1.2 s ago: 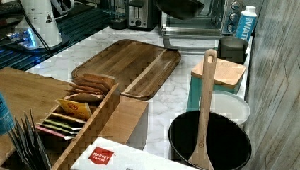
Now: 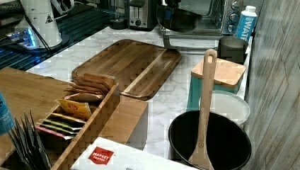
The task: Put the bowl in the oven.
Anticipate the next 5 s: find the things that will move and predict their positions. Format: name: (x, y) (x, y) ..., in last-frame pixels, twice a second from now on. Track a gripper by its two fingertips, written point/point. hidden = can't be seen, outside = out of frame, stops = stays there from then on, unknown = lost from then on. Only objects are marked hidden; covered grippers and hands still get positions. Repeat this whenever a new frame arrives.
black bowl: (179, 19) (186, 19) (192, 17) (196, 14) (194, 11) (191, 12) (187, 15) (186, 16) stops
robot gripper: (167, 20)/(170, 18) (180, 22)/(183, 19) (192, 22)/(194, 19) (200, 20)/(202, 17) (199, 17)/(200, 14) (195, 17)/(197, 15) (190, 19)/(192, 17) (188, 18)/(194, 17) (189, 14)/(200, 16) (190, 11)/(205, 15) outside

